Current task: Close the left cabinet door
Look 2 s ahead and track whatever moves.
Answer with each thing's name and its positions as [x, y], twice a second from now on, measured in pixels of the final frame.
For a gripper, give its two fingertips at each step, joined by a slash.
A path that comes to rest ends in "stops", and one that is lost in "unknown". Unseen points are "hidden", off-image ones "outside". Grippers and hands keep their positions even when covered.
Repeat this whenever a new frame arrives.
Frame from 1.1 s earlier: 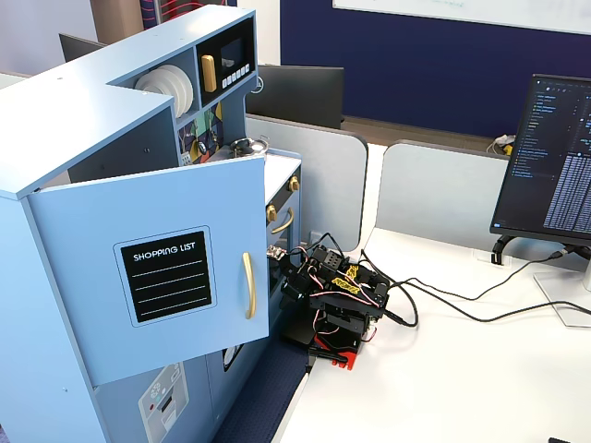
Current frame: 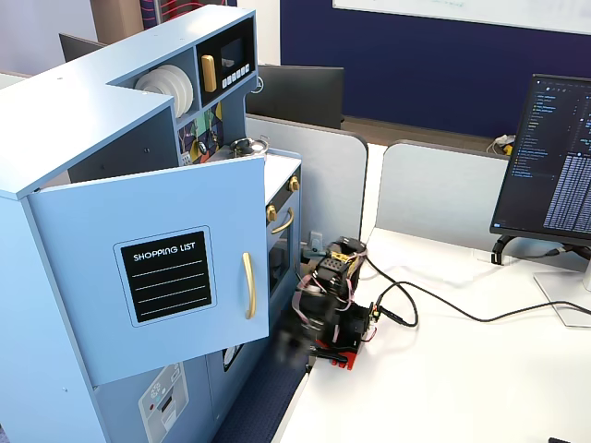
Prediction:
blue cabinet door with shopping list: [160, 266] [159, 265] [153, 258] [132, 240] [120, 238]
black robot gripper: [267, 364]/[278, 373] [285, 383]/[298, 391] [229, 361]/[239, 372] [179, 311]/[185, 323] [213, 304]/[216, 314]

